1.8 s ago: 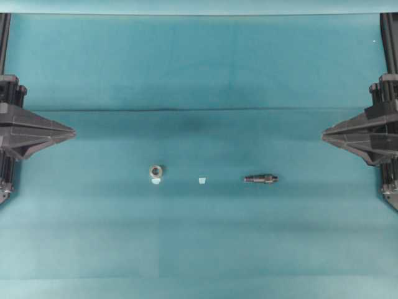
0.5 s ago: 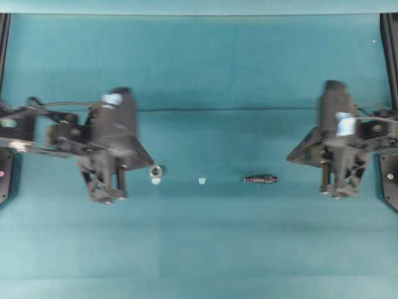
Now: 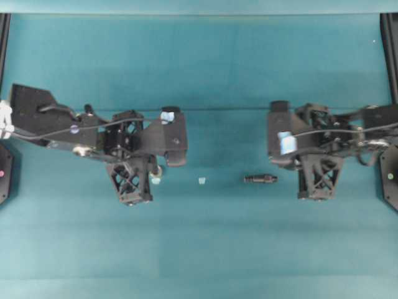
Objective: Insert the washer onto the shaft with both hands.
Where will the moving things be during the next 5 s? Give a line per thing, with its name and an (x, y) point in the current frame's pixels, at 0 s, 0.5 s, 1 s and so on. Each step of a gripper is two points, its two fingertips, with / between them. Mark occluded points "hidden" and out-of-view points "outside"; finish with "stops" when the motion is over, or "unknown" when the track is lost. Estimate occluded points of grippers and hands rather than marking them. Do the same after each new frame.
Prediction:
robot's left gripper: (161, 169)/(161, 170) (161, 165)/(161, 165) (162, 152)/(165, 182) (162, 151)/(163, 186) (161, 153)/(162, 188) (160, 155)/(161, 189) (160, 156)/(160, 190) (161, 157)/(161, 190) (161, 157)/(161, 191) (160, 160)/(161, 188) (159, 169)/(159, 183)
robot's right gripper: (282, 165)/(282, 165) (270, 168)/(270, 168) (266, 183)/(264, 156) (266, 192)/(263, 152) (274, 198)/(271, 159) (272, 199)/(269, 161) (272, 199)/(269, 162) (270, 198)/(267, 161) (270, 197)/(267, 161) (270, 194)/(267, 164) (269, 180)/(269, 173)

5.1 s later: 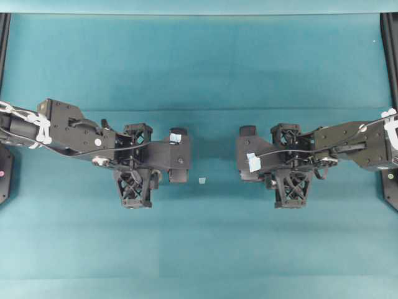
silver metal washer: (155, 176) (155, 176) (155, 176) (154, 174) (159, 171) (171, 164) (183, 159) (192, 163) (203, 171) (213, 176) (218, 179)
dark metal shaft: (260, 178) (260, 178) (260, 176) (260, 173) (261, 170) (258, 167) (253, 168) (247, 175) (242, 177) (237, 183) (233, 185)
robot's left gripper: (159, 169)/(159, 183) (159, 170)/(159, 183) (159, 170)/(159, 183) (158, 169)/(158, 183) (161, 164)/(161, 178) (173, 160)/(173, 174) (184, 151)/(186, 165) (192, 154)/(194, 169) (205, 168)/(207, 182) (219, 169)/(221, 184) (220, 172)/(221, 186)
robot's right gripper: (270, 178)/(269, 174) (270, 178)/(270, 174) (270, 178)/(270, 174) (270, 178)/(270, 174) (272, 172)/(272, 168) (262, 168)/(262, 165) (260, 170)/(260, 166) (255, 179)/(255, 175) (248, 180)/(248, 177) (248, 191)/(248, 187) (245, 190)/(245, 187)

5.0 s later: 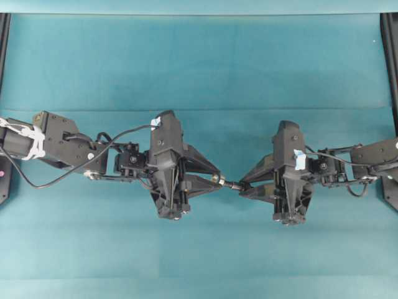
dark metal shaft: (233, 185) (232, 183) (230, 182) (228, 181) (227, 181) (226, 180) stops
robot's left gripper: (220, 172)/(221, 186) (219, 172)/(221, 187) (219, 172)/(221, 187) (221, 172)/(223, 187) (222, 173)/(224, 188) (226, 174)/(228, 188) (228, 174)/(230, 189) (227, 170)/(230, 192) (225, 159)/(229, 197) (211, 156)/(212, 195) (187, 154)/(186, 194)
robot's right gripper: (245, 190)/(245, 187) (242, 187)/(243, 184) (241, 187)/(241, 184) (236, 186)/(236, 182) (233, 184)/(234, 181) (233, 184)/(233, 180) stops

